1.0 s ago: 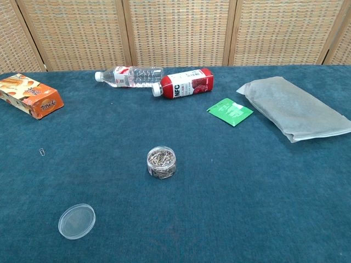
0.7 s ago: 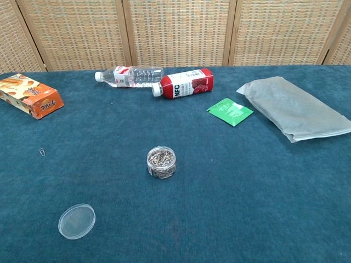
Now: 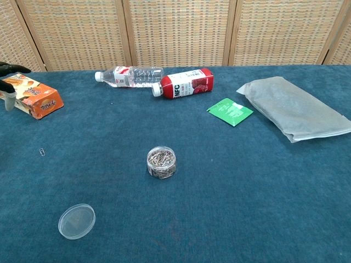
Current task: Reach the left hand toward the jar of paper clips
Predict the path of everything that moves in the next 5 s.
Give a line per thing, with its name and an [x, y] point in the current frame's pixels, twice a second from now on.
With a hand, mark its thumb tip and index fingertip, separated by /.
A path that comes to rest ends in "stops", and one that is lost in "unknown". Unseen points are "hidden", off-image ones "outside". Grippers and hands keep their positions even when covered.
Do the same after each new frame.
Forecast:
silver paper clip: [42, 152] [42, 152] [42, 152] [42, 152] [44, 150] [46, 145] [83, 122] [142, 131] [154, 144] [159, 154] [160, 156]
left robot hand: [0, 125]/[9, 110] [30, 142]/[41, 131] [35, 151]/[44, 142] [37, 154]/[43, 147] [41, 149]/[44, 149] [43, 143]/[46, 144] [79, 120]/[83, 121] [138, 130]/[141, 131] [150, 143]/[153, 143] [147, 149]/[174, 100] [64, 115]/[89, 47]

